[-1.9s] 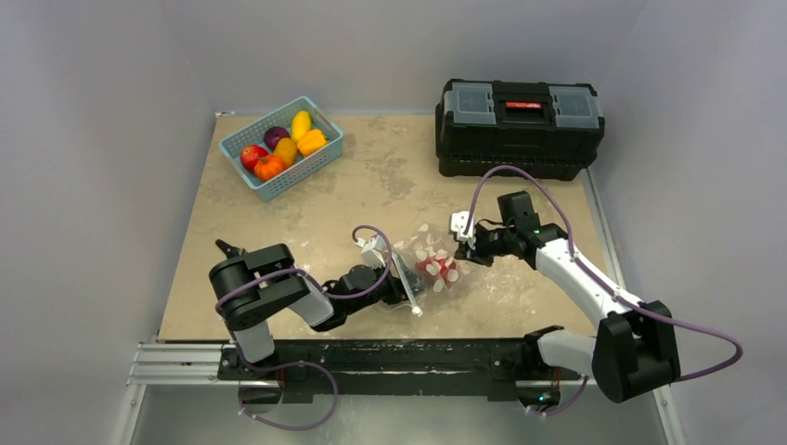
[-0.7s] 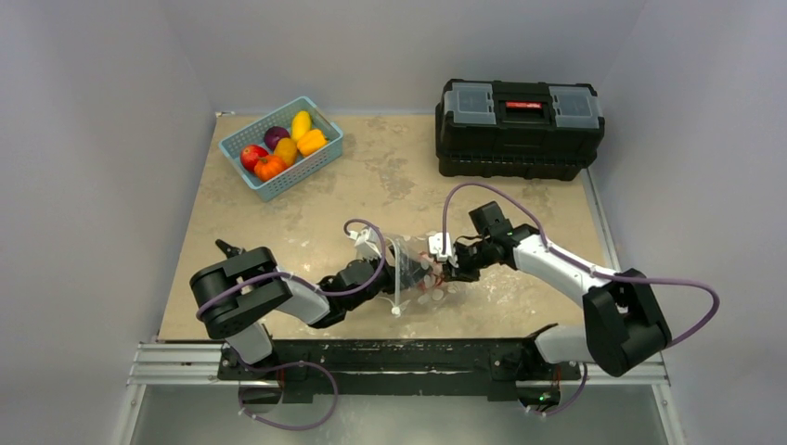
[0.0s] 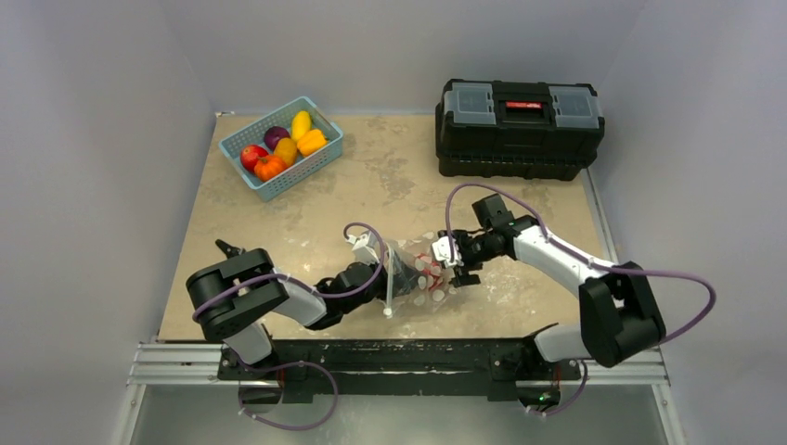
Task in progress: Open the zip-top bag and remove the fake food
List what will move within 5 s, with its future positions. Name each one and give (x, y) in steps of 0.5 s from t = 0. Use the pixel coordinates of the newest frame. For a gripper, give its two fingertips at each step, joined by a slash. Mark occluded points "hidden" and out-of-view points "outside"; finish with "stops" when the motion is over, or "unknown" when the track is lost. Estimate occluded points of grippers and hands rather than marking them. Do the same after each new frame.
red toy bell pepper: (428, 273) (425, 281) (423, 285) (419, 288) (415, 288) (417, 287) (419, 286) (415, 284) (395, 277) (375, 274) (353, 263)
robot's left gripper: (405, 281)/(424, 277) (404, 279)/(424, 274) (408, 279)/(426, 270) (403, 290)/(421, 272) (395, 293)/(410, 272) (403, 295)/(416, 276) (417, 288)/(426, 272) (407, 290)/(418, 277) (387, 283)/(401, 277) (367, 277)/(383, 277) (346, 271)/(363, 271)
robot's right gripper: (448, 282)/(439, 255) (439, 278)/(436, 273) (437, 279)/(437, 279) (436, 277)/(436, 277) (436, 276)/(436, 276) (436, 276)/(436, 276) (437, 278)/(437, 278) (437, 278)/(437, 278) (442, 273)/(442, 273) stops

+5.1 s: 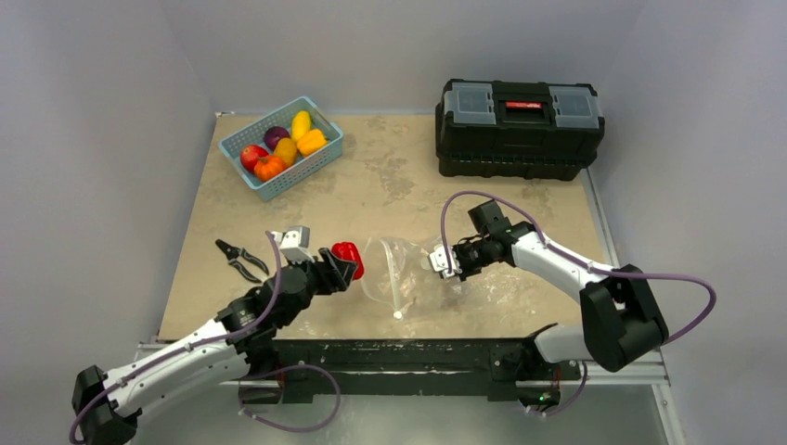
clear zip-top bag with white dots: (411, 277) (411, 277) (411, 277) (411, 277) (411, 277) (411, 277) (412, 276) (417, 267) (430, 244) (449, 229) (472, 219)
red toy bell pepper: (347, 259) (311, 196) (294, 152) (291, 132) (293, 126) (295, 129) (291, 129) stops
robot's left gripper: (336, 264)/(355, 263) (297, 205)/(318, 197) (280, 158)/(300, 148) (276, 131)/(297, 123) (282, 121)/(302, 116) (283, 124)/(303, 120) (276, 124)/(307, 118) (283, 126)/(314, 117) (288, 168)/(319, 156) (287, 216)/(322, 221) (289, 215)/(324, 223)
robot's right gripper: (443, 272)/(443, 272) (444, 272)/(444, 272) (445, 271)/(445, 271) (445, 271)/(445, 271) (445, 272)/(445, 272) (445, 273)/(445, 273) (445, 274)/(445, 274) (450, 268)/(450, 268) (464, 252)/(464, 252) (484, 236)/(484, 236) (514, 223)/(516, 221)

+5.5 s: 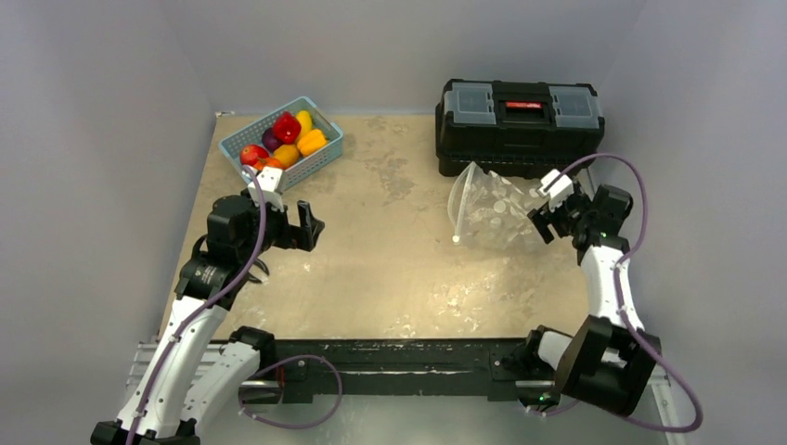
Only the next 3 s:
robot's left gripper: (288, 215)/(323, 223) (286, 220)/(321, 229) (274, 228)/(310, 235) stops
robot's right gripper: (535, 219)/(559, 200) (534, 204)/(573, 188) (539, 200)/(581, 194) (555, 191)/(598, 195) (555, 192)/(597, 194) (553, 191)/(596, 192) (548, 193)/(591, 191)

